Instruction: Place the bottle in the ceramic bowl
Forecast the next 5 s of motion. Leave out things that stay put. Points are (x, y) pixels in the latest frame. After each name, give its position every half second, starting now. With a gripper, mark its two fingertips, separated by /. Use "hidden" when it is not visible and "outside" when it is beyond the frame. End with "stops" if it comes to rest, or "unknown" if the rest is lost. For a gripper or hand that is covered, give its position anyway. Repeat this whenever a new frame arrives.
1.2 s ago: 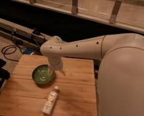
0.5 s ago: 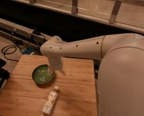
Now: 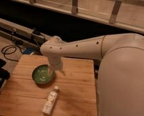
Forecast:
small plastic bottle with white label: (50, 101) (50, 101) (50, 101) (50, 101) (50, 101) (50, 101) (50, 101) (50, 101) (51, 101) (52, 96) (49, 86)
robot's right gripper: (51, 76)/(65, 75) (51, 76)/(65, 75) (51, 76)/(65, 75) (51, 84)/(65, 82) (51, 88)/(65, 87) (47, 90)/(61, 88) (47, 92)/(60, 90) (48, 95)/(61, 93) (49, 98)/(59, 97) (54, 94)/(55, 94) (56, 79)/(57, 79)

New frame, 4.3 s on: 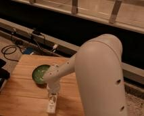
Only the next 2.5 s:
small plastic bottle with white label: (53, 100) (50, 90) (48, 80) (46, 72) (47, 73) (48, 75)
robot's right gripper: (52, 97)/(56, 96) (56, 86)/(57, 86) (52, 71)/(53, 71) (44, 69)/(47, 68) (40, 71)/(52, 67) (38, 71)/(53, 66)

